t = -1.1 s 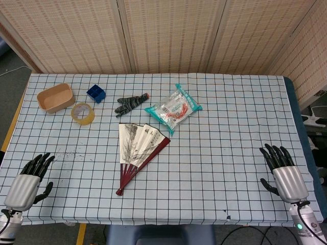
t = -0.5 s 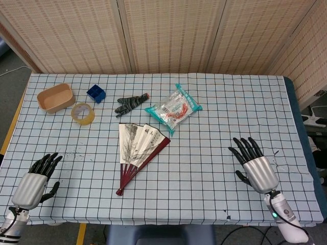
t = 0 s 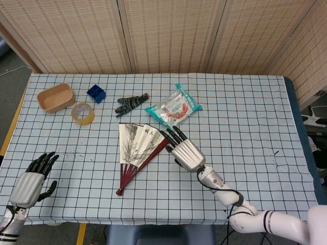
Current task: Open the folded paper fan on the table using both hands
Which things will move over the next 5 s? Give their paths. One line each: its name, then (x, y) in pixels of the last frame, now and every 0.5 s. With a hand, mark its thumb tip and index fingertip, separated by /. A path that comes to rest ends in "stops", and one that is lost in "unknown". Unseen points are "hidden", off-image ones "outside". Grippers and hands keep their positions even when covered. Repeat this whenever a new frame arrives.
paper folding fan with dark red ribs: (138, 152) (138, 152) (138, 152) (137, 152) (134, 154) (127, 153) (121, 149) (117, 148) (111, 148) (116, 144) (119, 137)
left robot hand: (56, 181)/(59, 155) (56, 180)/(59, 155) (56, 180)/(60, 154) (57, 179)/(60, 154) (60, 178)/(63, 157) (72, 177)/(76, 168) (86, 180)/(94, 150) (102, 168)/(96, 145) (101, 162)/(100, 148) (84, 160)/(93, 146) (74, 156)/(75, 143)
right robot hand: (167, 147)/(160, 131) (153, 152)/(145, 136) (143, 152)/(139, 139) (138, 153)/(134, 140) (135, 154)/(130, 141) (134, 158)/(131, 144) (129, 154)/(127, 139) (124, 154)/(123, 142) (121, 155)/(120, 144) (128, 152)/(127, 142) (150, 150)/(148, 141)

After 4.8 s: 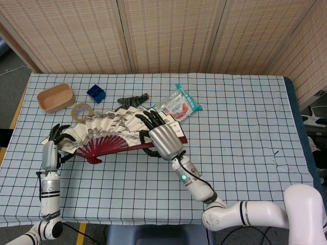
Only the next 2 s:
paper folding fan with dark red ribs: (115, 134) (124, 141) (137, 150) (126, 153) (117, 152)
left robot hand: (74, 154)/(75, 140) (74, 159)/(76, 146) (81, 173)/(79, 144) (66, 177)/(68, 151) (42, 164)/(40, 139)
right robot hand: (144, 149)/(143, 140) (159, 153)/(157, 144) (171, 165)/(160, 149) (200, 178)/(182, 151) (231, 175)/(222, 144)

